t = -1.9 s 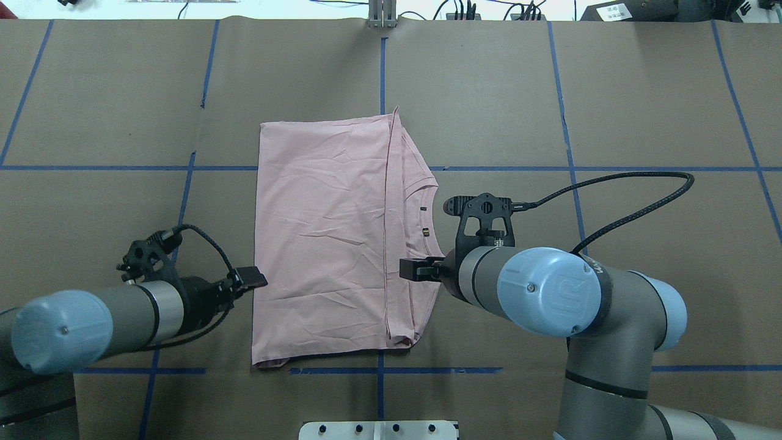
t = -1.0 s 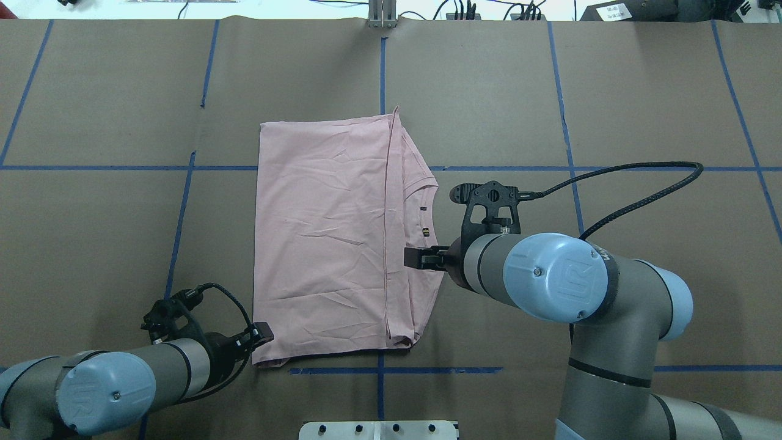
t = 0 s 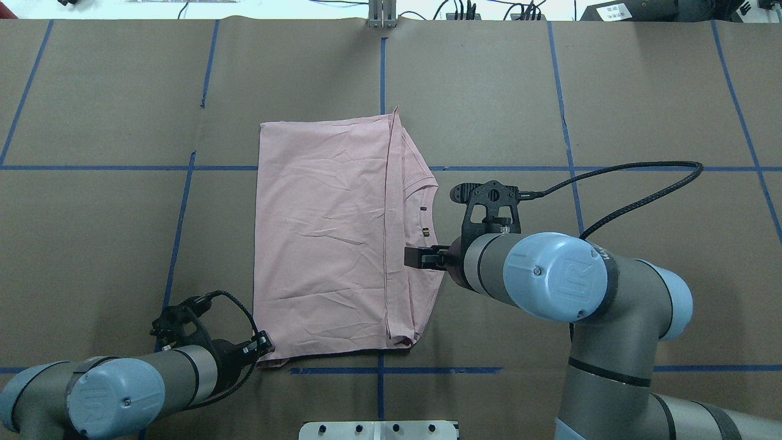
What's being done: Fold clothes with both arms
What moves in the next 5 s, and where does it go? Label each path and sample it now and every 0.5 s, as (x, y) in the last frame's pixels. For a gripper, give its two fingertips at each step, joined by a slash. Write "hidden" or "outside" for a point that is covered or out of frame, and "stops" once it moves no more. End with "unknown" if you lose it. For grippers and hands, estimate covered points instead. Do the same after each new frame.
robot's left gripper: (254, 355)/(271, 344) (260, 360)/(272, 353) (268, 361)/(268, 360) stops
robot's right gripper: (416, 255)/(466, 256) (416, 255)/(467, 257) (413, 258)/(446, 264) (401, 284)/(430, 289) (400, 320)/(430, 324) (400, 327)/(427, 331) (401, 325)/(425, 329) (405, 327)/(420, 329) (406, 329)/(419, 331) (412, 329)/(412, 329) (409, 328)/(410, 328)

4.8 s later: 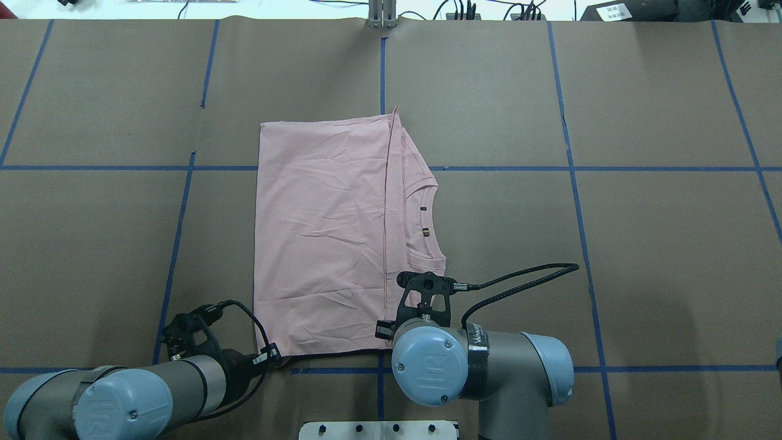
pink shirt: (341, 238) (341, 238) (341, 238) (341, 238) (342, 238) (346, 245) (358, 270) (361, 268) (358, 254) (356, 246) (354, 240)
robot's left gripper: (272, 359)/(272, 359) (272, 359)/(272, 358) (272, 359)/(272, 358) (272, 359)/(272, 358) (272, 359)/(272, 358) (275, 358)/(275, 358) (275, 354)/(276, 354) (279, 327)/(280, 327) (281, 274)/(281, 274) (266, 212)/(266, 212) (208, 118)/(234, 119)
robot's right gripper: (411, 328)/(411, 328) (396, 327)/(425, 329) (395, 327)/(428, 330) (393, 327)/(421, 329) (406, 328)/(409, 328) (411, 322)/(415, 322) (441, 327)/(446, 327) (433, 298)/(437, 299) (415, 235)/(419, 235) (397, 190)/(400, 191) (395, 116)/(426, 117)

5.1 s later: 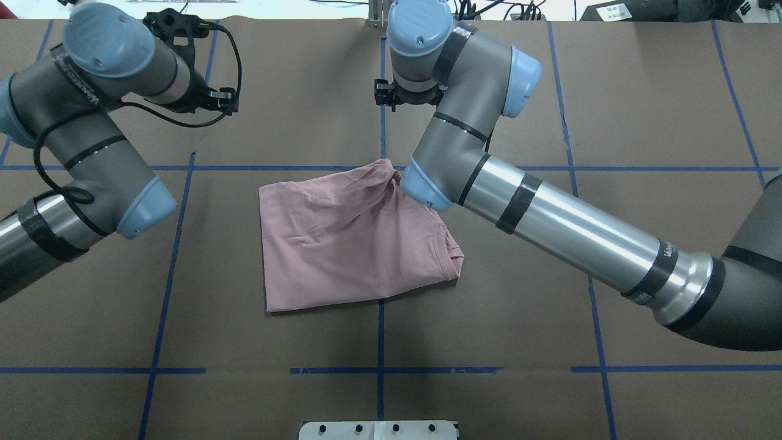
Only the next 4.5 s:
robot's left gripper: (197, 109)/(229, 112) (166, 89)/(213, 99) outside/(40, 72) outside outside outside outside outside stops
robot's right gripper: (396, 108)/(434, 108) (413, 89)/(458, 88) (550, 60)/(598, 47) (758, 93)/outside outside outside outside stops

